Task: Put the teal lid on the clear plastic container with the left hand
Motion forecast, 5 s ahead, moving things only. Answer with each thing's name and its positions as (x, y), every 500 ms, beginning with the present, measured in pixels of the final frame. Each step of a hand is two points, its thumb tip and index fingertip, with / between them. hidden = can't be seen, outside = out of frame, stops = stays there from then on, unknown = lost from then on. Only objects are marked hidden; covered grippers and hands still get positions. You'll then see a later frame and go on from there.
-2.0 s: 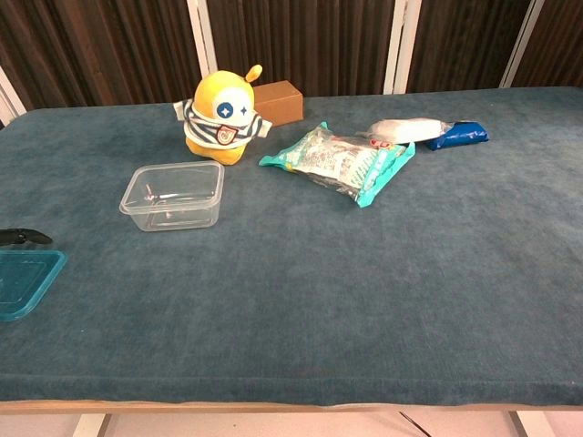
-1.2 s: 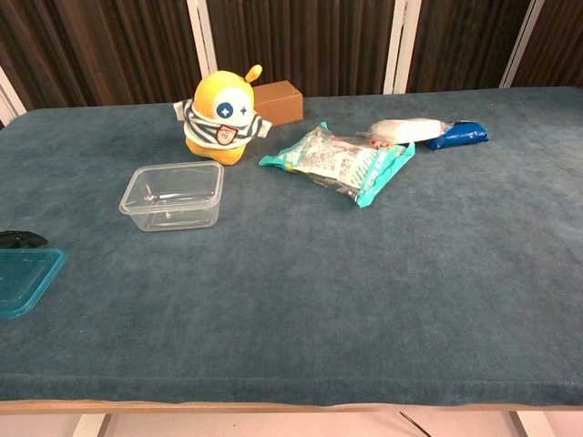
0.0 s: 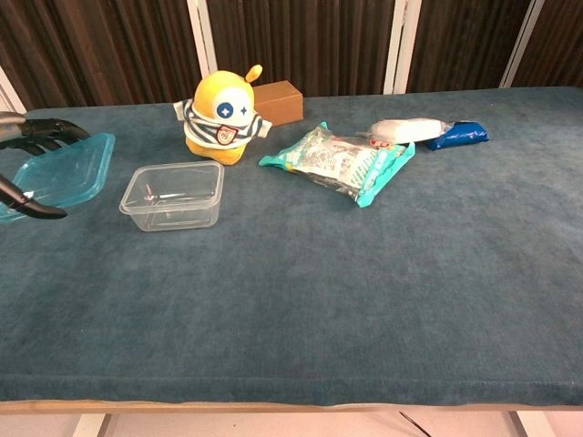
teal plastic lid: (55, 177) (166, 167) (202, 161) (174, 176) (174, 182) stops
left robot hand: (67, 214)/(90, 137) (181, 197)/(189, 129) (218, 190)/(220, 127) (189, 205)/(196, 144) (187, 212)/(200, 152) (175, 213)/(192, 153) (176, 213)/(197, 148) (174, 210)/(198, 150) (171, 207)/(198, 150) (166, 204)/(199, 148) (179, 218)/(217, 160)

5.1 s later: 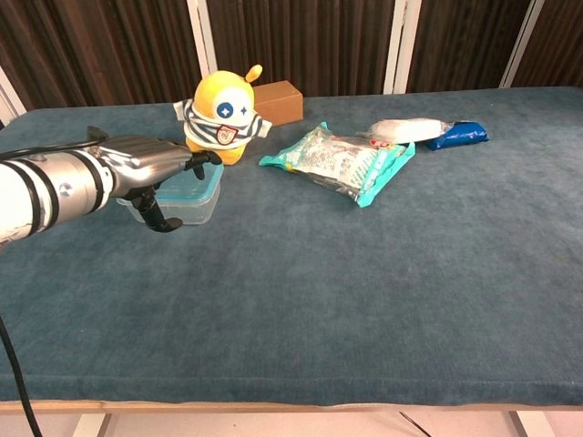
left robot hand: (182, 222)/(221, 163) (179, 230)/(218, 171) (185, 196)/(222, 149) (178, 154)/(211, 127) (159, 157)/(191, 131) (146, 163)/(179, 139) (146, 163)/(180, 139) (139, 163)/(176, 137) (114, 177)/(153, 150) (118, 184)/(158, 157) (119, 187)/(158, 161)

